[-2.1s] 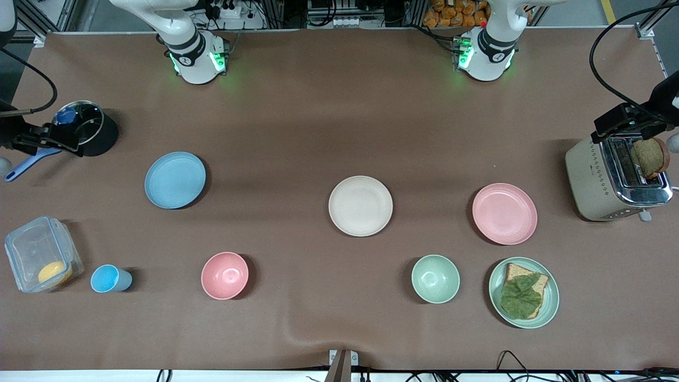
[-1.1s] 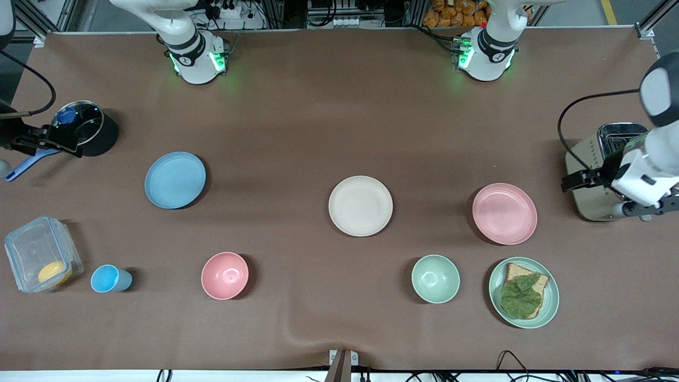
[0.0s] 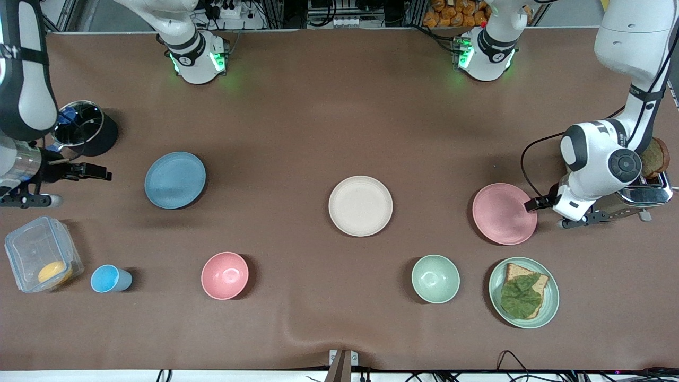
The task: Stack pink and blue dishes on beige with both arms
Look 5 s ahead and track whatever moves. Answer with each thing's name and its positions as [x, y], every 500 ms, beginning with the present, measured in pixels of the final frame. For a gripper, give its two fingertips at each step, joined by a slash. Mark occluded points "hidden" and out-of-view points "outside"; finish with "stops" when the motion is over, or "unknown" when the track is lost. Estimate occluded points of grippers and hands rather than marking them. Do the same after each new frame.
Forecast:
pink plate: [505, 213] [505, 214] [506, 216] [496, 216] [487, 215] [450, 207] [408, 201] [385, 204] [377, 199] [368, 198] [363, 202]
robot's left gripper: [528, 210]/[554, 204] [528, 210]/[548, 205] [529, 210]/[532, 209] [531, 217]/[532, 217] [532, 212]/[533, 212] [485, 204]/[487, 204] [439, 199]/[441, 199] [415, 201]/[416, 201] [405, 195]/[406, 195] [395, 194]/[397, 194] [390, 197]/[392, 197]
robot's right gripper: [80, 177]/[109, 177] [110, 183]/[134, 180] [126, 190]/[148, 185] [135, 191]/[156, 185] [143, 190]/[159, 185] [153, 188]/[154, 187] [149, 189]/[150, 189] [146, 190]/[147, 190] stops

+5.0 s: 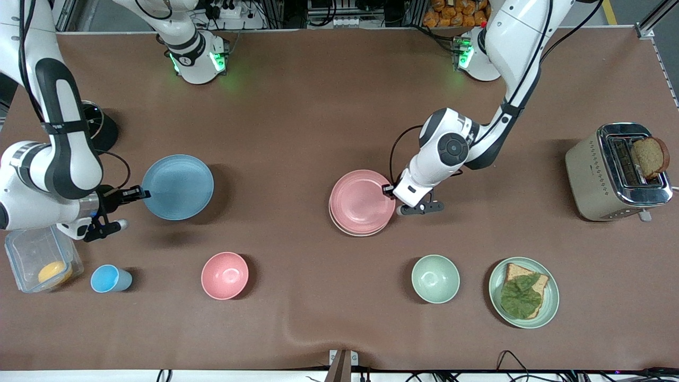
blue plate: [177, 187] [184, 189] [192, 189] [223, 191] [279, 191] [324, 194] [343, 197] [361, 199] stops
robot's left gripper: [390, 197]/[392, 197] [388, 199]/[390, 199] [382, 204]/[393, 203] [434, 202]/[464, 195] [536, 174]/[575, 169] [573, 162]/[617, 162] [584, 157]/[631, 161] [586, 157]/[634, 161] [587, 157]/[634, 160] [595, 154]/[643, 153] [598, 144]/[645, 142]
robot's right gripper: [147, 194]/[148, 194] [153, 194]/[154, 194] [153, 194]/[154, 194] [191, 193]/[192, 193] [246, 195]/[247, 194] [301, 193]/[302, 193] [323, 195]/[324, 195] [332, 200]/[333, 200] [327, 205]/[336, 204] [299, 211]/[321, 210] [220, 214]/[244, 214]

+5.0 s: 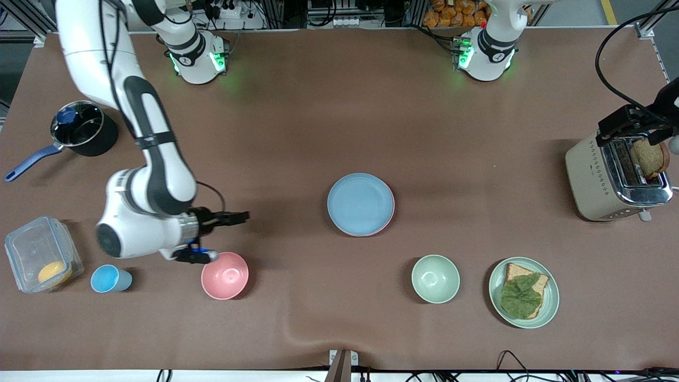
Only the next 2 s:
robot's left gripper: [598, 145]/[645, 143] [595, 138]/[643, 137] [578, 138]/[623, 137] [583, 160]/[628, 159] [587, 152]/[633, 150]
robot's right gripper: [225, 214]/[249, 214] [145, 213]/[171, 212] [91, 194]/[125, 191] [60, 147]/[99, 148] [45, 144]/[86, 145]

